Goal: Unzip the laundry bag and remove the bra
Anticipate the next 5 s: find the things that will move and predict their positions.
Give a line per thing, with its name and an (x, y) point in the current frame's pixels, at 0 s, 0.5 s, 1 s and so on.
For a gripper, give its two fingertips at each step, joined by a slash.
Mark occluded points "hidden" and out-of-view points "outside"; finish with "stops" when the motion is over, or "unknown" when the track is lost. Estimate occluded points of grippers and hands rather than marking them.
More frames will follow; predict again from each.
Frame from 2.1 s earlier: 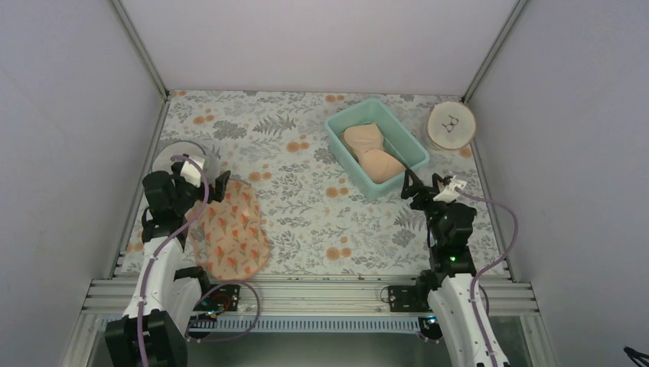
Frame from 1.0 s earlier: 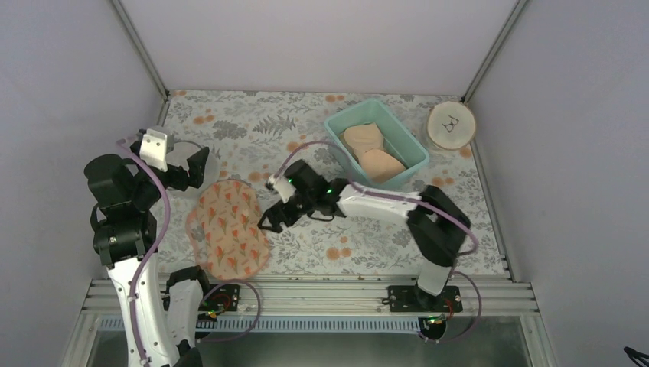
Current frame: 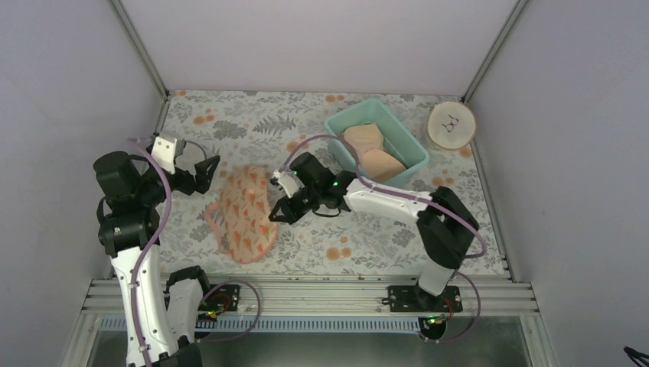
peach floral mesh laundry bag: (245, 214) (273, 197) (282, 186) (281, 179) (288, 163) (302, 155) (305, 163) (302, 168) (292, 168) (273, 203) (257, 213)
robot's left gripper: (185, 143)/(218, 157) (228, 177)/(240, 214) (240, 196)/(244, 234) (266, 181)/(270, 216) (267, 178)/(267, 180) (260, 174)/(260, 177) (256, 192)/(256, 195) (256, 187)/(257, 192) (242, 165)/(257, 207) (250, 170)/(259, 210) (272, 201)/(266, 237)
robot's right gripper: (271, 218)/(271, 218) (299, 195)/(300, 195) (294, 182)/(294, 182) (284, 171)/(285, 171) (284, 172)/(293, 162) (347, 178)/(362, 136) (359, 168)/(376, 128) (357, 162)/(358, 160) (331, 180)/(331, 179) (311, 207)/(311, 206) (295, 220)/(295, 218)

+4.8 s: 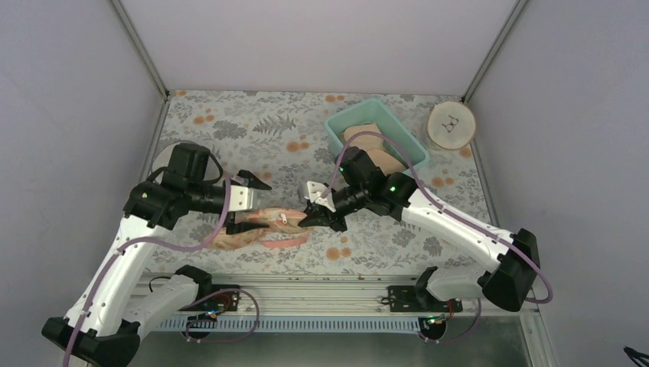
peach floral mesh laundry bag: (262, 226) (251, 192) (240, 158) (215, 127) (200, 112) (203, 110) (201, 109) (211, 116) (235, 146) (260, 178) (277, 198)
robot's left gripper: (270, 189)/(268, 225) (270, 213)/(269, 224) (256, 190)/(257, 192) (221, 144)/(222, 145) (224, 141)/(225, 142) (228, 140)/(228, 140) (227, 139)/(227, 140) (232, 144)/(232, 144) (248, 171)/(248, 172) (264, 198)/(265, 201) (268, 189)/(274, 218)
robot's right gripper: (299, 224)/(299, 222) (295, 219)/(294, 217) (295, 198)/(301, 175) (268, 180)/(275, 161) (245, 167)/(252, 147) (240, 160)/(246, 149) (239, 151)/(240, 149) (251, 151)/(252, 150) (286, 166)/(287, 165) (293, 189)/(293, 187) (280, 192)/(280, 191)

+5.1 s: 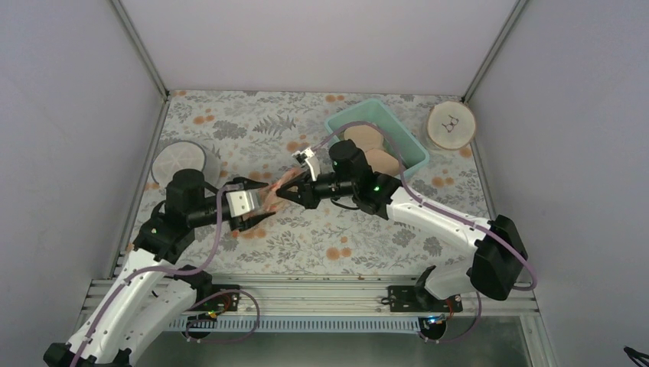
peach floral mesh laundry bag: (276, 195) (274, 195) (277, 197) (283, 201) (287, 193) (277, 196) (271, 200) (279, 202) (286, 203) (286, 208) (284, 211)
robot's left gripper: (267, 185)/(274, 212) (267, 189)/(267, 190) (267, 188)/(267, 190) (266, 193)/(267, 194) (264, 191)/(268, 229) (267, 175)/(275, 204) (269, 187)/(269, 190) (269, 189)/(269, 190) (265, 193)/(265, 195) (265, 202)/(265, 204) (265, 200)/(267, 235)
robot's right gripper: (277, 192)/(278, 192) (274, 190)/(275, 189) (297, 183)/(297, 183) (315, 183)/(315, 183) (308, 186)/(308, 185) (282, 186)/(283, 186) (274, 188)/(275, 187) (288, 190)/(289, 189) (314, 187)/(314, 186) (305, 204)/(305, 203) (286, 207)/(286, 207)

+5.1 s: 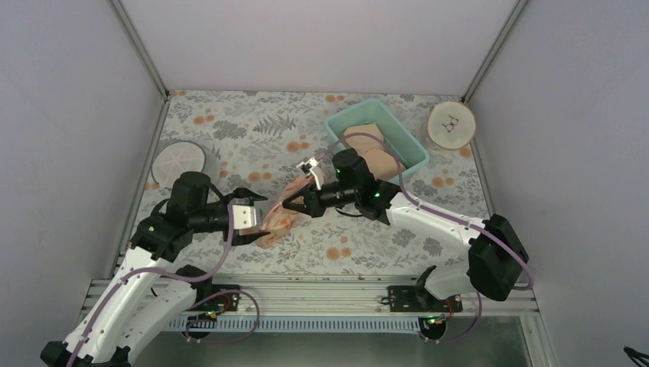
peach floral mesh laundry bag: (284, 212) (283, 204) (286, 204) (295, 204) (279, 217) (264, 223) (263, 224) (269, 220) (268, 223) (261, 226) (262, 225)
orange bra: hidden hidden hidden hidden (273, 217) (260, 221) (256, 223) (259, 221) hidden hidden hidden
robot's left gripper: (266, 199)/(269, 231) (268, 204)/(268, 205) (265, 203)/(265, 205) (261, 203)/(261, 205) (264, 203)/(266, 236) (283, 200)/(286, 216) (284, 200)/(285, 201) (275, 206)/(275, 206) (275, 209)/(273, 235) (292, 206)/(294, 228) (291, 211)/(292, 214)
robot's right gripper: (283, 205)/(283, 205) (276, 204)/(276, 203) (308, 192)/(308, 192) (329, 187)/(329, 187) (305, 198)/(306, 198) (291, 202)/(291, 202) (291, 202)/(292, 201) (319, 196)/(320, 195) (307, 210)/(308, 210) (297, 209)/(297, 209) (297, 208)/(297, 208)

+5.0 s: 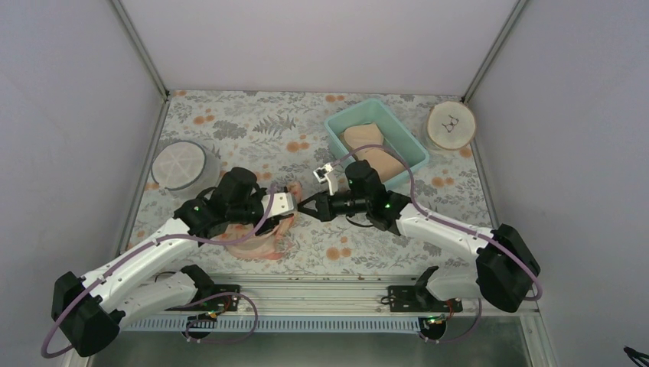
peach floral mesh laundry bag: (262, 225) (272, 206) (276, 208) (276, 210) (277, 212) (275, 212) (277, 213) stops
robot's left gripper: (291, 211)/(292, 214) (286, 218)/(286, 219) (282, 226)/(281, 227) (281, 229)/(280, 231) (278, 237)/(263, 267) (291, 230)/(289, 248) (291, 234)/(291, 235) (294, 212)/(292, 244) (214, 167)/(245, 174) (186, 184)/(216, 176) (185, 182)/(215, 174)
robot's right gripper: (297, 208)/(297, 208) (318, 199)/(319, 199) (324, 212)/(325, 212) (320, 216)/(320, 216) (306, 234)/(306, 234) (297, 231)/(298, 231) (303, 231)/(303, 231) (314, 230)/(320, 228) (287, 212)/(315, 200) (253, 236)/(278, 215) (265, 233)/(288, 212)

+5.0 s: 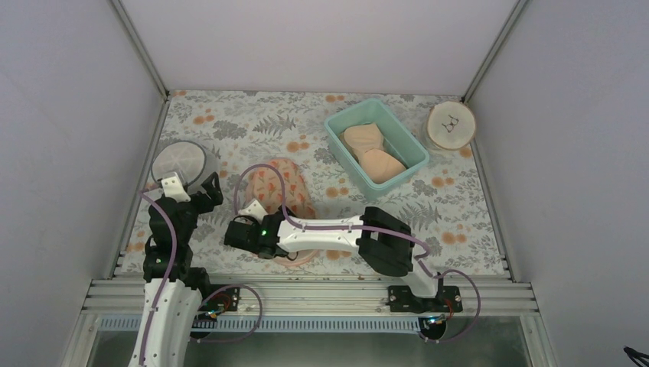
orange bra: hidden hidden (282, 215) (282, 215) (282, 215) (277, 208) (270, 210) stops
robot's left gripper: (185, 182)/(215, 174) (191, 182)/(220, 174) (238, 208)/(253, 201) (248, 216)/(258, 211) (258, 214)/(259, 214) (245, 218)/(245, 218) (236, 231)/(245, 225) (220, 204)/(238, 188) (232, 129)/(250, 161) (235, 170)/(224, 198) (243, 190)/(234, 208)
robot's right gripper: (264, 233)/(287, 212) (274, 223)/(295, 207) (302, 211)/(325, 198) (284, 218)/(299, 208) (292, 208)/(293, 208) (321, 177)/(322, 177) (307, 163)/(326, 153) (289, 181)/(310, 158) (301, 249)/(298, 222) (299, 243)/(294, 219) (296, 236)/(294, 228)

